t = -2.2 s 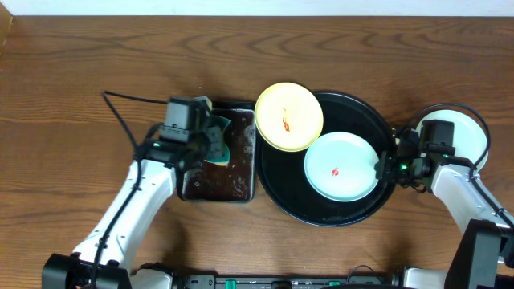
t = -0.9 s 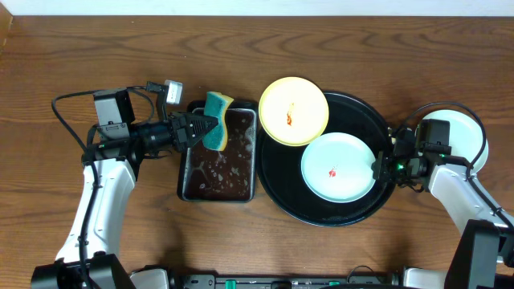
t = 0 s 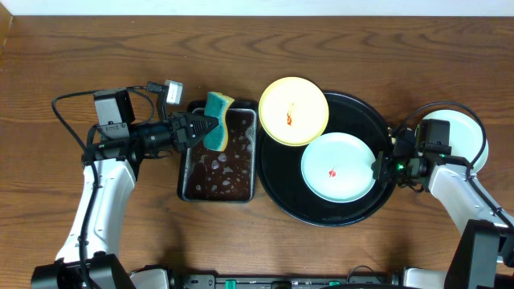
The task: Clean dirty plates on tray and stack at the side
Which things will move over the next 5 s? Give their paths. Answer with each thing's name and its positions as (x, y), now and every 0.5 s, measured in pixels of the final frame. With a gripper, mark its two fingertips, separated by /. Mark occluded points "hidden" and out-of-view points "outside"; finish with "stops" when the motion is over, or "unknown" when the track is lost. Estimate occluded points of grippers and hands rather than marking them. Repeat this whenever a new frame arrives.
green and yellow sponge: (217, 121) (217, 121) (219, 123) (225, 139) (256, 157) (319, 161) (344, 160) (345, 154) (341, 150) (335, 146) (326, 147)
robot's left gripper: (218, 115)/(219, 116) (218, 115)/(219, 115) (218, 114)/(219, 114) (233, 135)/(235, 136) (272, 126)/(274, 126) (345, 159)/(346, 159) (331, 171)/(333, 172) (350, 152)/(352, 153) (338, 164)/(340, 165) (337, 145)/(339, 146) (348, 163)/(350, 164)

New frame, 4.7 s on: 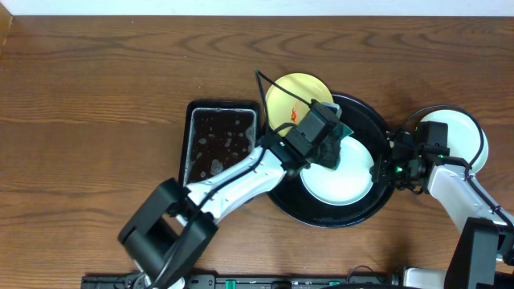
green and yellow sponge: (333, 144) (321, 148) (308, 152) (243, 145) (213, 149) stops
yellow plate: (300, 108) (300, 108) (300, 108) (300, 108) (298, 109) (292, 111) (296, 98) (312, 96) stops
light blue plate: (337, 169) (337, 170) (337, 170) (337, 170) (338, 170) (340, 165) (332, 158) (345, 152) (352, 134) (351, 118) (357, 115)
robot's left gripper: (344, 143)/(346, 144) (342, 167)/(343, 167) (322, 152)/(323, 152) (239, 129)/(241, 129) (216, 141)/(218, 141) stops
robot's right gripper: (372, 171)/(372, 171) (372, 172)/(372, 172) (369, 169)/(376, 170) (367, 142)/(386, 144) (355, 147)/(373, 146) (361, 145)/(366, 145) (360, 155)/(360, 155) (384, 144)/(384, 144) (387, 125)/(387, 125) (380, 111)/(380, 111) (387, 107)/(387, 107)

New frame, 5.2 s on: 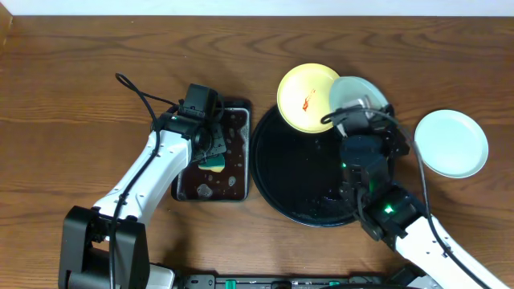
green and yellow sponge: (212, 151) (212, 151) (212, 151) (212, 151) (212, 151) (212, 151) (212, 151) (212, 151) (221, 143) (262, 136) (316, 146)
yellow plate: (312, 98) (312, 98) (312, 98) (312, 98) (312, 98) (312, 98) (311, 99) (311, 102) (313, 128) (315, 153) (314, 154)
light blue plate: (360, 113) (406, 124) (452, 138) stops
robot's left gripper: (216, 141)/(218, 141) (216, 141)/(218, 141) (216, 141)/(218, 140) (216, 141)/(218, 140) (216, 141)/(218, 141) (216, 141)/(218, 140) (216, 141)/(218, 140) (216, 141)/(218, 140) (217, 140)/(219, 140) (276, 121)/(278, 121) (332, 148)/(333, 148)
robot's right gripper: (391, 108)/(391, 108) (444, 139)/(444, 139) (471, 168)/(471, 168) (459, 138)/(466, 157) (384, 112)/(405, 121) (344, 91)/(367, 92) (346, 97)/(353, 97) (342, 110)/(344, 110) (348, 141)/(348, 141) (346, 158)/(346, 158) (346, 158)/(346, 158)

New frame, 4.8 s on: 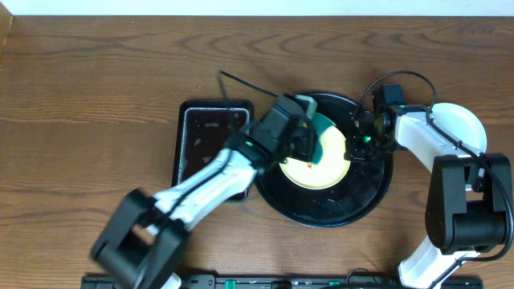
green and yellow sponge: (316, 138) (310, 152) (299, 147) (314, 149) (280, 143) (236, 143) (220, 151) (219, 155) stops
yellow plate: (314, 153) (314, 154) (313, 154) (313, 154) (313, 155) (312, 157) (325, 142) (344, 121) (353, 111) (357, 101) (357, 98)
robot's left gripper: (327, 138)/(329, 138) (319, 155)/(320, 155) (309, 133)/(311, 133) (322, 154)/(324, 154) (295, 133)/(297, 133) (228, 132)/(230, 132) (221, 143)/(235, 142) (216, 149)/(237, 148) (225, 149)/(227, 149) (210, 135)/(236, 136) (224, 139)/(226, 139)
robot's right gripper: (346, 158)/(346, 158) (346, 158)/(346, 158) (346, 158)/(346, 158) (346, 158)/(346, 158) (340, 156)/(346, 157) (342, 151)/(342, 151) (365, 128)/(365, 128) (385, 111)/(385, 111) (390, 104)/(390, 104) (385, 92)/(385, 92) (386, 91)/(386, 91)

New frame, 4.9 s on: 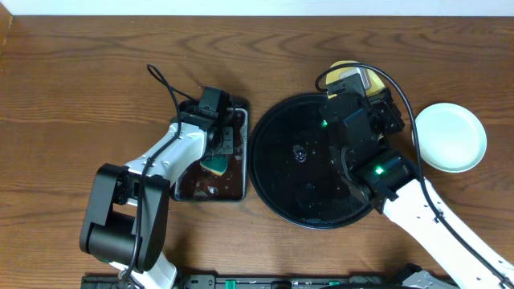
yellow plate: (357, 99) (357, 97) (357, 97) (357, 97) (357, 97) (377, 102) (412, 111) (456, 127) (448, 136) stops
robot's left gripper: (224, 139)/(225, 139) (211, 127)/(234, 128) (213, 151)/(231, 151) (212, 150)/(231, 150) (215, 142)/(230, 141) (222, 148)/(224, 148) (222, 146)/(224, 146) (222, 147)/(224, 146) (210, 147)/(236, 145) (181, 136)/(211, 130) (170, 161)/(201, 153)
robot's right gripper: (386, 91)/(386, 91) (386, 89)/(386, 89) (386, 89)/(386, 89) (386, 89)/(386, 89) (386, 89)/(386, 89) (388, 90)/(388, 90) (447, 122)/(447, 122) (488, 158)/(488, 158) (465, 134)/(481, 168) (385, 119)/(416, 131) (365, 140)/(404, 141)

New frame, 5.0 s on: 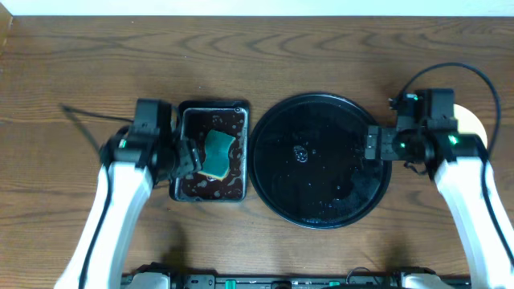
robot's left gripper: (170, 161)/(201, 153) (157, 171)/(194, 167) (156, 171)/(193, 167) (156, 171)/(193, 167) (156, 172)/(193, 168) (156, 172)/(193, 168) (156, 172)/(193, 168) (153, 173)/(191, 168) (143, 157)/(182, 155) (152, 159)/(191, 161) (152, 159)/(191, 161)
robot's right gripper: (365, 140)/(404, 141) (376, 174)/(420, 172) (374, 198)/(417, 196) (380, 187)/(425, 183) (380, 162)/(429, 153) (364, 170)/(407, 161) stops

